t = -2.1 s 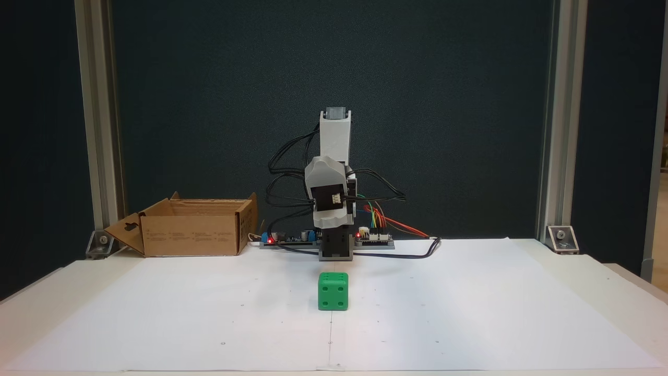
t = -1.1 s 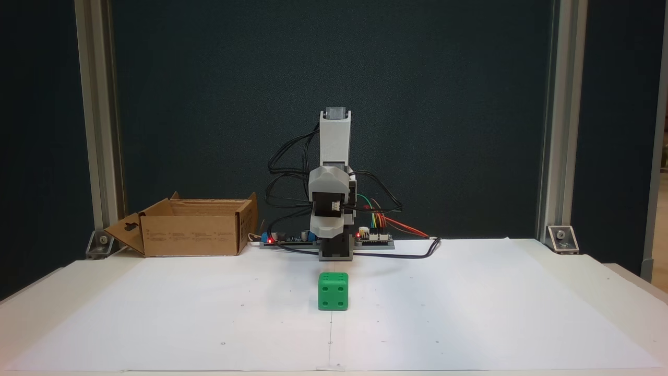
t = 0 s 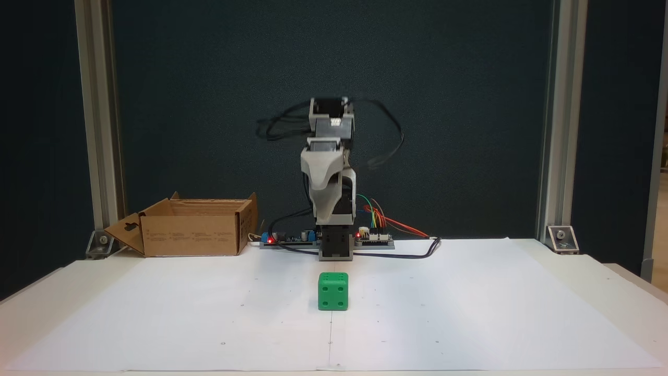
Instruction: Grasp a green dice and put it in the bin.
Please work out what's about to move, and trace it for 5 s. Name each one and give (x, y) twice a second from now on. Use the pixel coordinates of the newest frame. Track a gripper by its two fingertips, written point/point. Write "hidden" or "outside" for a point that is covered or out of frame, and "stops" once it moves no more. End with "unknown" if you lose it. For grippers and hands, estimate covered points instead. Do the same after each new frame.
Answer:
green dice: (333, 291) (333, 291) (333, 291) (333, 291) (333, 291) (333, 291) (333, 291) (333, 291) (333, 291) (333, 291) (329, 271)
gripper: (319, 197)/(326, 218) (327, 227)/(334, 230) (331, 241)/(338, 238) (332, 262)/(340, 254) (333, 282)/(340, 268) (333, 300)/(340, 282) (333, 313)/(340, 294) (332, 314)/(339, 296) (331, 316)/(338, 297) (329, 317)/(336, 299) (330, 299)/(334, 289)

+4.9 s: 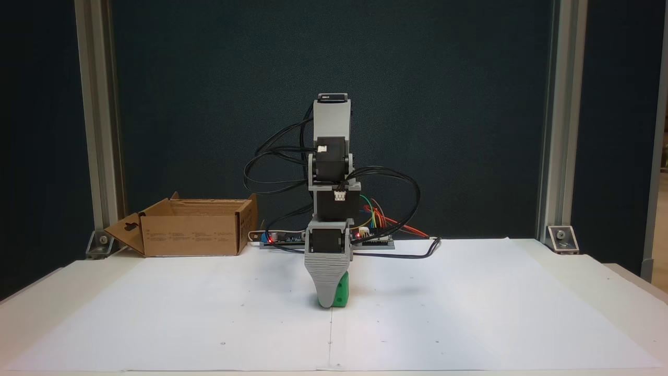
green dice: (333, 289) (314, 198) (247, 161) (207, 179) (212, 209) hidden hidden hidden hidden hidden hidden
gripper: (330, 311)/(335, 301) (317, 181)/(324, 183) (228, 174)/(245, 176) (191, 178)/(207, 182) (201, 215)/(216, 217) (177, 207)/(205, 213) (144, 159)/(175, 176) (162, 106)/(197, 141) (304, 88)/(318, 130) (325, 147)/(335, 187) (317, 120)/(327, 167)

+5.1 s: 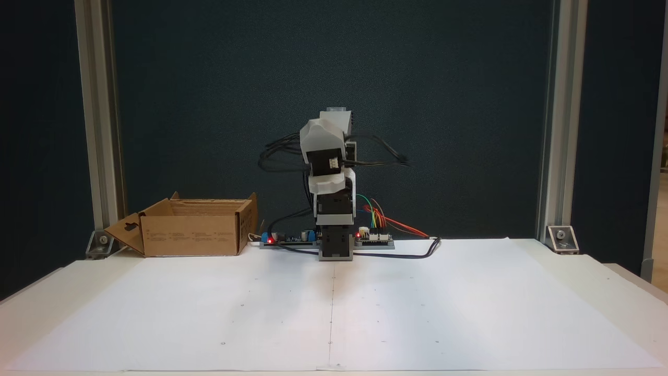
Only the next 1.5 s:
gripper: (317, 125)/(327, 172) (320, 121)/(328, 165) (321, 157)/(329, 199) (322, 164)/(330, 207)

